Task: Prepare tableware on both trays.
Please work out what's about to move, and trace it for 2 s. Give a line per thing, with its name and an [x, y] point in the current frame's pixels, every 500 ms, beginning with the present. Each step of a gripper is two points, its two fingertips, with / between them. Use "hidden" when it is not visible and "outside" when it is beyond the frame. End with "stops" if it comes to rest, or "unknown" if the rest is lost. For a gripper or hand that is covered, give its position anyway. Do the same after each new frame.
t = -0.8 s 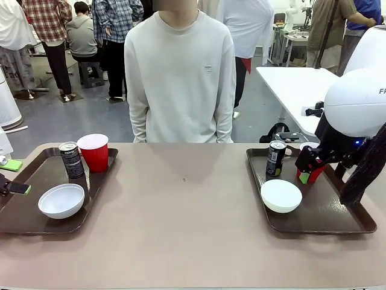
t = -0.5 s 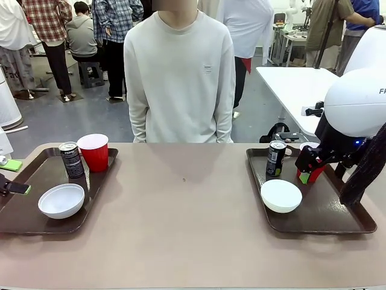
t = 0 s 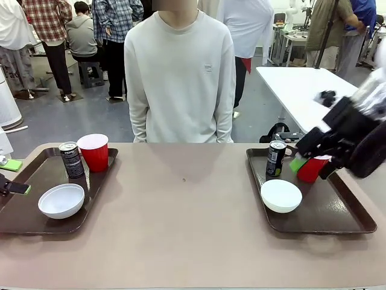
robot's right gripper: [321, 176]/[294, 168] [331, 149]/[331, 113] [309, 191]/[308, 163] stops

